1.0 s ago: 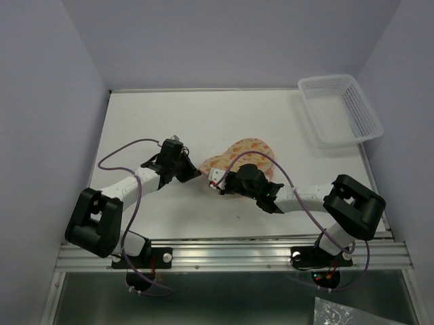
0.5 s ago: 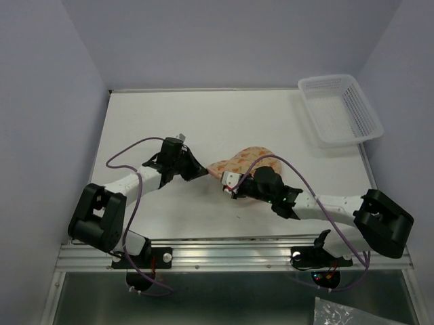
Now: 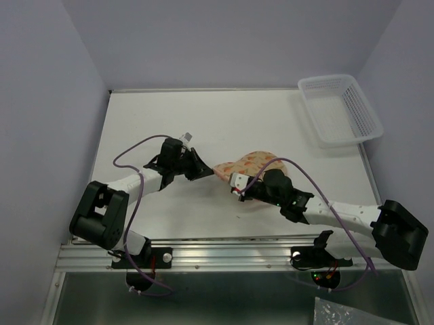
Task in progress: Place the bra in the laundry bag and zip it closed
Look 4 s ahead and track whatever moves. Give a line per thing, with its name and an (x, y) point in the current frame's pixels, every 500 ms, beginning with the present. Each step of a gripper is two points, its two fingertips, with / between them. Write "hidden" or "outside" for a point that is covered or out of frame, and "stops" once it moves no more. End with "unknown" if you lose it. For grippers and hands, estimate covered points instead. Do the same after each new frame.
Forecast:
peach patterned laundry bag: (255, 176) (233, 162) (223, 159) (225, 159) (226, 158) (230, 158) (232, 160) (230, 163) (229, 163)
robot's left gripper: (212, 171)/(212, 171) (196, 164)/(196, 164) (191, 163)/(191, 163) (195, 165)/(195, 165) (197, 169)/(197, 169) (203, 170)/(203, 170) (176, 172)/(192, 162) (150, 165)/(166, 151) (137, 159)/(152, 143)
robot's right gripper: (227, 182)/(227, 181) (220, 186)/(223, 176) (203, 185)/(210, 160) (197, 168)/(198, 162) (202, 169)/(202, 168) (209, 171)/(209, 170) (205, 175)/(207, 170) (199, 168)/(213, 147) (296, 126)/(316, 136)

